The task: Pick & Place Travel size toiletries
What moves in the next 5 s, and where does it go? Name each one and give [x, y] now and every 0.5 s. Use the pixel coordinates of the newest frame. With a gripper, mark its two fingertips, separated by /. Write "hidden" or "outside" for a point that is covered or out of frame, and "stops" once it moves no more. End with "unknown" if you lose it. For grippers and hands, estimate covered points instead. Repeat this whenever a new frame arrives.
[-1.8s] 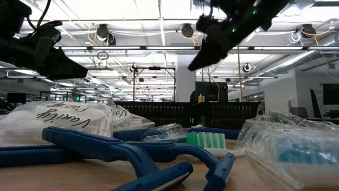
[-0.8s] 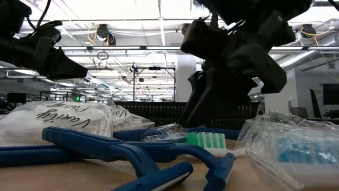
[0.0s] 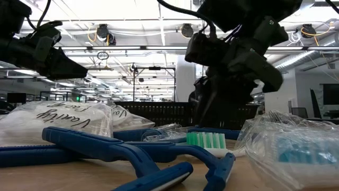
slim toiletry in clear wrapper: [179, 128] [179, 128] [179, 128] [176, 75] [193, 58] [197, 81] [204, 99] hidden hidden hidden hidden
robot's left gripper: [88, 75]/[89, 72] [88, 75]/[89, 72] [88, 75]/[89, 72] [88, 75]/[89, 72] [88, 75]/[89, 72] [88, 75]/[89, 72] [88, 75]/[89, 72] [88, 75]/[89, 72] [88, 74]/[89, 69] [91, 66]/[92, 55] [100, 31]/[95, 13]
robot's right gripper: [206, 123]/[201, 122] [209, 126]/[204, 124] [207, 125]/[205, 125] [201, 78]/[200, 79] [211, 58]/[211, 58] [211, 78]/[211, 78] [215, 94]/[217, 94] [206, 62]/[207, 65] outside outside/[242, 1] [259, 2]/[250, 10]

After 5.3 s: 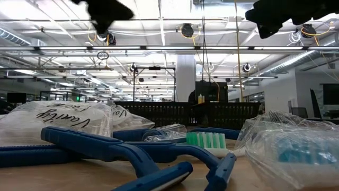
toothbrush in clear wrapper: [160, 131] [160, 131] [160, 130] [153, 74] hidden hidden [210, 2] [213, 1] [211, 8] [209, 36] [209, 73]
white vanity pack: [54, 125] [55, 125] [55, 125] [48, 121] [45, 121] stops
blue disposable razor: [117, 155] [117, 155] [117, 155] [96, 156] [91, 157] stops
robot's left gripper: [140, 21]/outside [160, 135]/[167, 134] [152, 144]/[156, 145] [164, 94]/[164, 92] outside outside outside outside outside outside [119, 37]/[123, 30]
robot's right gripper: [252, 7]/[245, 14] [253, 5]/[246, 13] [252, 4]/[246, 11] [252, 4]/[246, 11] outside/[238, 4] outside outside/[207, 5] outside [207, 5]/[207, 6] [207, 43]/[207, 43] [209, 85]/[209, 85]

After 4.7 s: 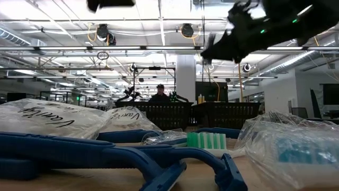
toothbrush in clear wrapper: [208, 49] [210, 88] [210, 92] hidden hidden hidden hidden hidden hidden hidden hidden
robot's left gripper: [135, 4]/outside [118, 44]/[122, 37] [118, 45]/[122, 39] [121, 43]/[123, 34] [121, 43]/[123, 34] [121, 43]/[123, 34] [121, 43]/[123, 35] [132, 57]/[132, 46] [180, 77]/[181, 65] [168, 134]/[176, 134] [155, 137]/[156, 143]
robot's right gripper: [204, 56]/[204, 56] [208, 89]/[209, 89] [206, 87]/[210, 89] [198, 32]/[193, 43] [209, 90]/[213, 91] [217, 94]/[222, 93] [198, 67]/[199, 72] [224, 38]/[213, 46] [218, 51]/[212, 55] [218, 44]/[212, 50] [218, 46]/[212, 51]

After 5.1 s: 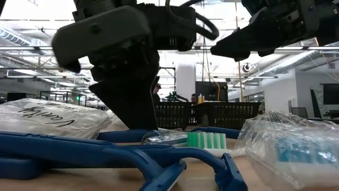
slim toiletry in clear wrapper: [158, 134] [159, 134] [162, 134] [159, 68] [161, 26] [170, 36] [173, 40] [172, 35] [173, 31] [176, 25] [178, 26]
robot's left gripper: [157, 136]/[155, 143] [166, 144]/[165, 149] [145, 169]/[145, 169] [155, 72]/[154, 72] [167, 8]/[167, 7] [178, 33]/[178, 33] [175, 37]/[175, 37] [175, 32]/[174, 31] [173, 28]/[173, 27] [179, 18]/[179, 17] [180, 26]/[180, 25]
robot's right gripper: [218, 46]/[212, 51] [218, 45]/[212, 51] [218, 46]/[213, 51] [217, 48]/[212, 54] [215, 45]/[211, 52] [197, 42]/[198, 47] [189, 41]/[191, 50] [179, 22]/[182, 31] [181, 46]/[183, 52] [180, 42]/[183, 48] [180, 34]/[181, 41]

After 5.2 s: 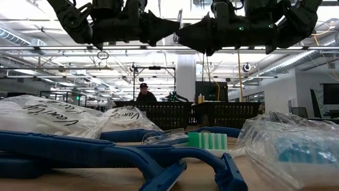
slim toiletry in clear wrapper: [178, 28] [189, 29] [189, 31] [188, 35] [189, 54] [199, 89] hidden hidden hidden hidden hidden
robot's left gripper: [180, 26]/[180, 25] [192, 27]/[192, 26] [191, 32]/[191, 32] [191, 32]/[191, 32] [191, 40]/[193, 33] [183, 51]/[191, 44] [182, 58]/[188, 53] [167, 53]/[172, 47] [133, 45]/[133, 34] [120, 43]/[121, 31] [120, 43]/[121, 31]
robot's right gripper: [180, 34]/[181, 41] [181, 41]/[182, 46] [181, 42]/[182, 47] [181, 45]/[182, 46] [185, 64]/[185, 65] [205, 96]/[206, 96] [202, 97]/[208, 97] [192, 69]/[193, 77] outside/[217, 7] outside/[254, 25] outside

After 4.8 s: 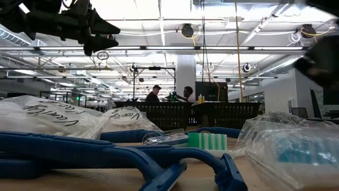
wrapped blue-bristled toothbrush: [303, 155] [304, 156] [306, 157] [307, 158] hidden hidden [218, 60] [220, 90] [218, 100] [216, 100] [211, 102]
robot's right gripper: outside/[336, 71] outside outside outside outside outside [221, 64]/[221, 64] [226, 83]/[226, 83] [225, 93]/[227, 93] [219, 83]/[223, 83] [225, 95]/[227, 97]

